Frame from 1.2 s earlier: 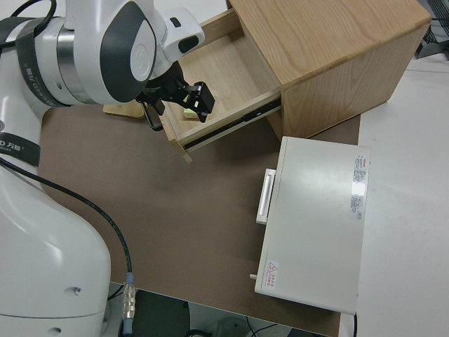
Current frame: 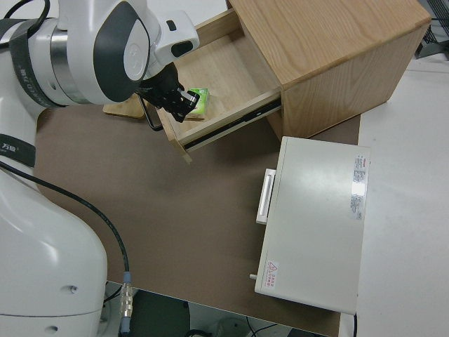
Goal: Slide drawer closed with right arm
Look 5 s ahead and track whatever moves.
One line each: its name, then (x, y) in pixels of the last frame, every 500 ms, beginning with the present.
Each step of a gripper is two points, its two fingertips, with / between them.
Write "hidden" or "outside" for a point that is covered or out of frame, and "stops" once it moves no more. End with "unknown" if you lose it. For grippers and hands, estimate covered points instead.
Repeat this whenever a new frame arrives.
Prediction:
wooden drawer with black handle: (208, 85) (208, 85) (208, 85) (208, 85) (208, 85) (208, 85) (208, 85) (211, 83) (214, 82) (224, 77) (238, 71)
green tissue pack: (196, 103) (196, 103) (196, 103) (196, 103) (196, 103) (196, 103) (196, 103) (199, 102) (202, 100) (212, 96) (226, 89)
black robot gripper: (175, 118)/(181, 121) (152, 125)/(158, 128) (128, 132)/(135, 134) (108, 138)/(117, 140) (107, 142)/(115, 143) (110, 143)/(118, 145) (122, 142)/(130, 143) (134, 137)/(141, 137) (145, 132)/(151, 131) (161, 128)/(166, 125) (179, 123)/(184, 120)

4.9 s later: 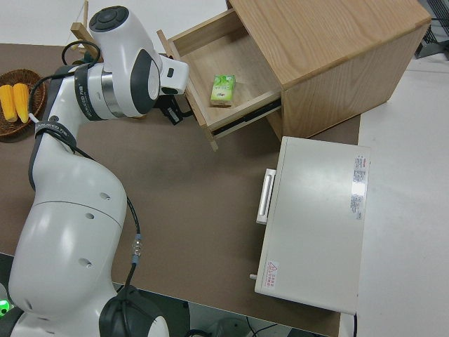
wooden drawer with black handle: (234, 72) (249, 66) (263, 59) (277, 52) (293, 45) (301, 41) stops
green tissue pack: (222, 91) (237, 83) (253, 76) (267, 69) hidden hidden hidden hidden hidden hidden hidden
black robot gripper: (174, 124)/(180, 121) (191, 118)/(197, 115) (208, 112)/(214, 109) (225, 106)/(231, 103) (242, 103)/(247, 100) (252, 102)/(257, 99) (256, 102)/(262, 98) (259, 101)/(265, 98) (239, 99)/(247, 95) (214, 100)/(234, 100) (190, 104)/(227, 111)

